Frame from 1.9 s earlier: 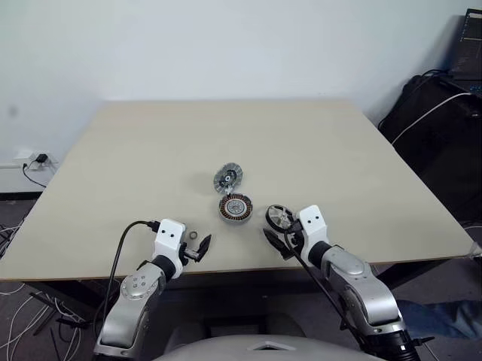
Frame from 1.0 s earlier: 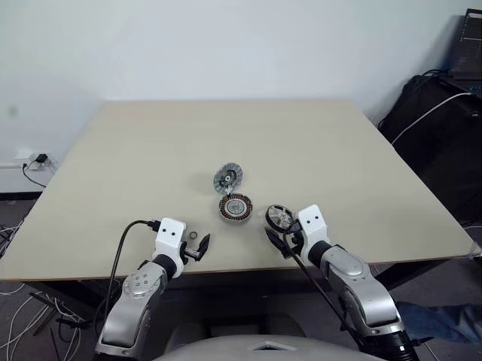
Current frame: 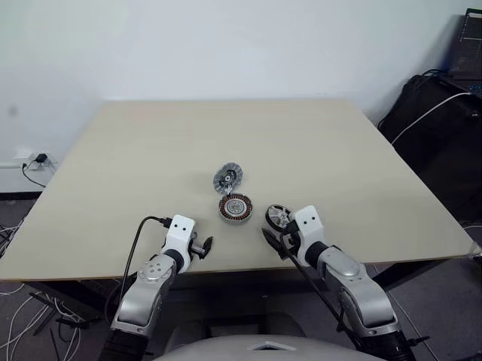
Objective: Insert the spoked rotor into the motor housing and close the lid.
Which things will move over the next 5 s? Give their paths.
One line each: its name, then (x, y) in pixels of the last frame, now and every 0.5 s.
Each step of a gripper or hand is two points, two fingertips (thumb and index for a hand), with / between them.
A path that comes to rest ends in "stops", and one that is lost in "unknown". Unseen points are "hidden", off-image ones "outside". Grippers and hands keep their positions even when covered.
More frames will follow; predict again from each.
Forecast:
small metal ring bearing: (194, 235) (193, 235) (214, 216) (233, 205) (236, 205) (236, 205) (236, 205) (236, 205) (236, 205) (235, 205) hidden
left gripper: (179, 230)/(212, 236) (189, 232)/(198, 235) (211, 213)/(219, 216) (230, 202)/(236, 206) (233, 201)/(240, 205) (234, 202)/(242, 206) (230, 201)/(242, 208) (224, 193)/(230, 196) (205, 211)/(212, 213) (194, 221)/(202, 223) (194, 220)/(202, 222)
right gripper: (261, 228)/(293, 214) (262, 229)/(294, 214) (262, 229)/(293, 214) (260, 228)/(291, 213) (259, 227)/(290, 213) (258, 227)/(290, 213) (258, 226)/(290, 211) (257, 225)/(288, 211) (242, 213)/(258, 204) (232, 204)/(238, 199) (231, 204)/(236, 200)

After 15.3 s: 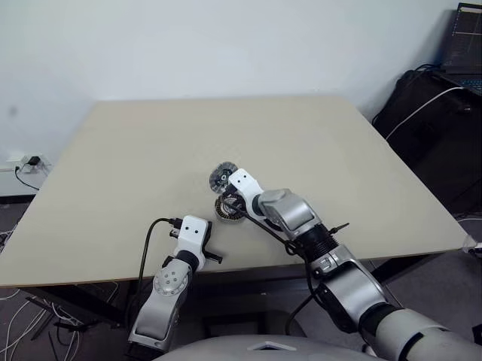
spoked rotor: (280, 218) (280, 218) (280, 218) (280, 218) (280, 218) (279, 218) (276, 218) (273, 213) (261, 204) (235, 204) (232, 202)
left gripper: (203, 220)/(212, 222) (203, 220)/(212, 222) (205, 222)/(213, 224) (205, 225)/(214, 227) (203, 226)/(212, 228) (202, 227)/(211, 229) (202, 227)/(210, 229) (202, 227)/(210, 229) (201, 227)/(210, 230) stops
right gripper: (230, 204)/(233, 201) (232, 205)/(235, 202) (262, 208)/(266, 206) (286, 213)/(289, 210) (287, 216)/(288, 210) (285, 217)/(284, 210) (282, 218)/(280, 211) (281, 217)/(280, 211) (271, 208)/(270, 202) (246, 207)/(245, 201) (240, 204)/(240, 198)

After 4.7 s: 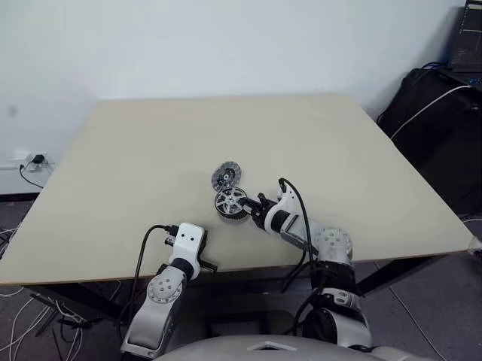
round grey motor lid: (227, 178) (227, 178) (227, 178) (227, 178) (227, 178) (227, 178) (227, 178) (227, 178) (227, 178) (229, 177) (243, 176)
right gripper: (240, 205)/(240, 199) (240, 204)/(240, 198) (237, 208)/(236, 193) (251, 202)/(252, 196) (240, 201)/(243, 197) (229, 202)/(233, 198) (228, 207)/(232, 202) (230, 210)/(232, 203) (232, 214)/(233, 203) (235, 218)/(238, 196) (237, 217)/(243, 193)

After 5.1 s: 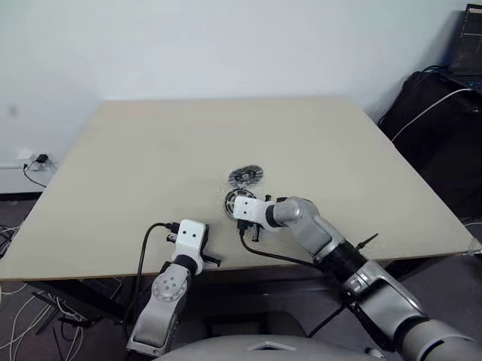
spoked rotor: (241, 203) (253, 212) (252, 223) (251, 226) (250, 222) (252, 218) (252, 218) (252, 218) (252, 217) stops
motor housing with copper coils: (241, 205) (253, 215) (252, 226) (251, 228) (250, 224) (252, 220) (252, 220) (252, 220) (252, 219) stops
round grey motor lid: (246, 176) (274, 190) hidden (276, 204) (262, 195) (250, 189) (251, 188) (252, 188) (257, 192) (265, 191) (274, 195)
right gripper: (238, 217)/(244, 192) (246, 223)/(263, 202) (243, 213)/(268, 208) (225, 210)/(265, 194) (245, 237)/(252, 208) (250, 235)/(254, 210) (252, 231)/(254, 214) (252, 233)/(252, 212) (251, 234)/(253, 207) (247, 228)/(257, 204) (244, 222)/(262, 205)
human hand: outside outside outside (320, 210)/(309, 199) (272, 198)/(267, 186) outside outside outside outside outside outside

